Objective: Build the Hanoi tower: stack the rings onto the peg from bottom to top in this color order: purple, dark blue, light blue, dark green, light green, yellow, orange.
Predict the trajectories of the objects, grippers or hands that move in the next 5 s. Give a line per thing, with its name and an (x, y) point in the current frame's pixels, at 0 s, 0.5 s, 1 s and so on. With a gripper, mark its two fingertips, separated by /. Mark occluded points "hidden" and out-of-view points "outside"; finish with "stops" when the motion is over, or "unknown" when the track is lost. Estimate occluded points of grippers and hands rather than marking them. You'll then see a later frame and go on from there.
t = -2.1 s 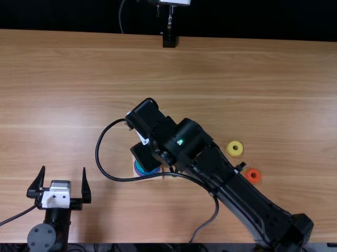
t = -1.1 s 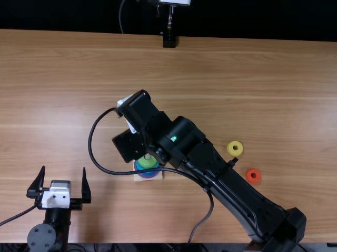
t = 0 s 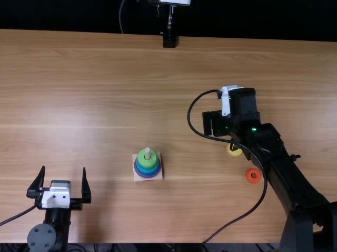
robot's right gripper: (204, 116)/(234, 111) (220, 131)/(249, 127) (220, 142)/(249, 136) (220, 142)/(249, 137) (220, 142)/(249, 137) (219, 146)/(247, 141) (218, 148)/(247, 143) (219, 149)/(245, 144) (225, 148)/(239, 145) (226, 148)/(241, 145) (196, 143)/(211, 136)

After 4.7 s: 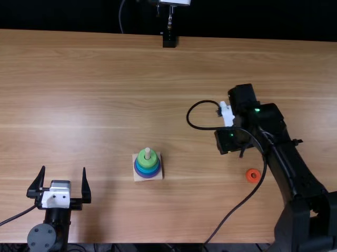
robot's right gripper: (217, 145)/(232, 141) (185, 142)/(200, 133) (159, 143)/(175, 132) (149, 147)/(164, 135) (142, 152)/(158, 140) (142, 152)/(157, 140) (141, 153)/(157, 141) (139, 155)/(154, 143) (136, 157)/(151, 145) (133, 155)/(148, 143) (133, 155)/(148, 143)

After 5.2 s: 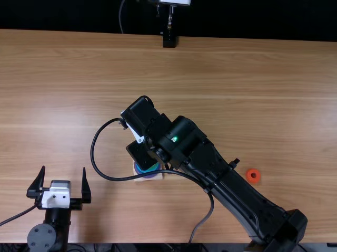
robot's right gripper: (133, 155)/(148, 143) (134, 155)/(149, 143) (142, 158)/(157, 147) (138, 159)/(159, 143) (129, 126)/(156, 110) (176, 104)/(206, 95) (221, 131)/(252, 127) (234, 155)/(266, 154) (246, 159)/(277, 161) (244, 168)/(275, 167) (244, 168)/(275, 167)

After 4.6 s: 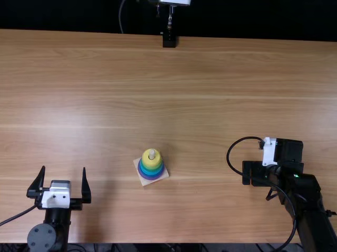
robot's right gripper: (244, 168)/(275, 167) (243, 169)/(274, 168) (242, 169)/(272, 168) (240, 172)/(270, 170) (243, 171)/(257, 170) (243, 171)/(256, 170) (233, 158)/(246, 155) (208, 152)/(221, 145) (180, 151)/(192, 140) (158, 157)/(169, 145) (148, 154)/(159, 142)

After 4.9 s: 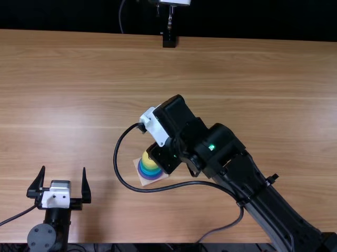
robot's right gripper: (149, 155)/(160, 142) (145, 154)/(156, 142) (143, 152)/(154, 140) (142, 152)/(153, 140) (139, 155)/(155, 138) (124, 134)/(147, 111) (192, 81)/(229, 68) (244, 125)/(287, 115) (254, 152)/(294, 148) (260, 163)/(300, 164) (258, 164)/(297, 165)

